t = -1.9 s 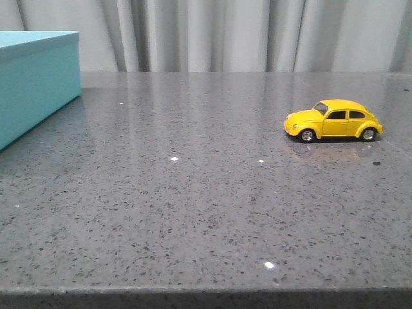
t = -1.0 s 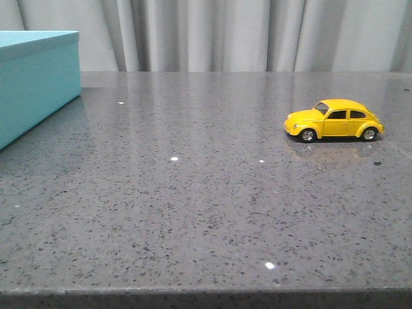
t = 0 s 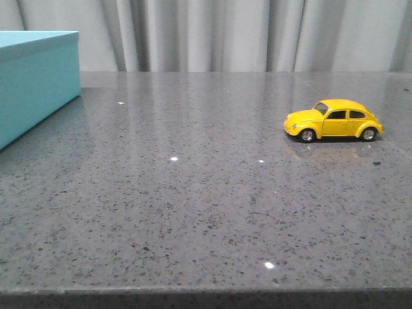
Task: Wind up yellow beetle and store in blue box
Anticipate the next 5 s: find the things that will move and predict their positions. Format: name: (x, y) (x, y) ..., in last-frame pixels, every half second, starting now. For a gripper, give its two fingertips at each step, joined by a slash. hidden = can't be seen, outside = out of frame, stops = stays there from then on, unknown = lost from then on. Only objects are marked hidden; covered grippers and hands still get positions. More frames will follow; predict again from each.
yellow toy beetle car: (333, 121) (333, 121) (333, 121) (333, 121) (333, 121) (328, 121) (400, 120) (403, 119) (285, 122) (101, 126) (63, 127)
robot's right gripper: outside outside outside (314, 49)/(359, 57) (299, 97)/(344, 103) (299, 105)/(344, 110) (365, 107)/outside (397, 82)/outside outside outside outside

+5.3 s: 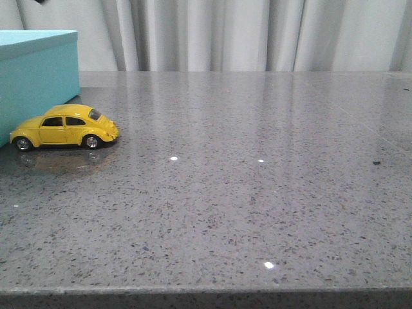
yellow toy beetle car: (64, 127) (64, 127) (65, 128) (76, 98) (95, 39) hidden hidden hidden hidden hidden hidden
robot's left gripper: outside (83, 78)/(87, 106) (85, 106)/(87, 130) (87, 105)/(88, 120) outside outside outside outside outside outside outside

